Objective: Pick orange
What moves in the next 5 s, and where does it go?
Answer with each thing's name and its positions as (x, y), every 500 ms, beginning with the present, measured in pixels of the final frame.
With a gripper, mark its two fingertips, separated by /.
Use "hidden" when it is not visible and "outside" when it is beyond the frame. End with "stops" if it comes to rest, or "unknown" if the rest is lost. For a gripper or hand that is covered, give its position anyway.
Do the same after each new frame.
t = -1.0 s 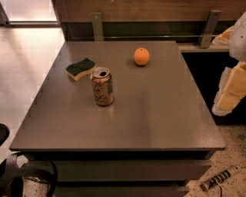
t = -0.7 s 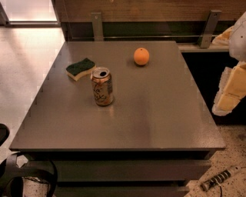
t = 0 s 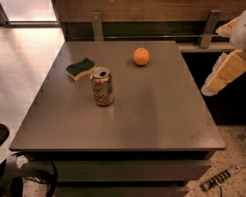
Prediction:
white gripper with yellow fingers: (206, 92)/(217, 32) (188, 72)/(211, 23) (175, 57)/(203, 14) (163, 48)/(194, 11) (152, 53)/(182, 21) (140, 58)/(168, 32) (133, 63)/(160, 40) (128, 65)/(154, 45) (126, 63)/(151, 47) (124, 59)/(149, 45) (126, 60)/(142, 49)

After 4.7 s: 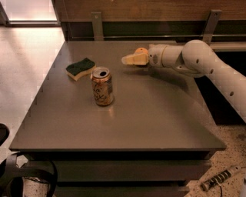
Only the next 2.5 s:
orange: (141, 57) (138, 57) (137, 57) (137, 58) (138, 53) (140, 48)
white gripper with yellow fingers: (123, 60)/(148, 46) (127, 60)/(139, 50) (128, 60)/(135, 52) (129, 60)/(135, 53) (130, 55)/(136, 48) (131, 50)/(138, 43)

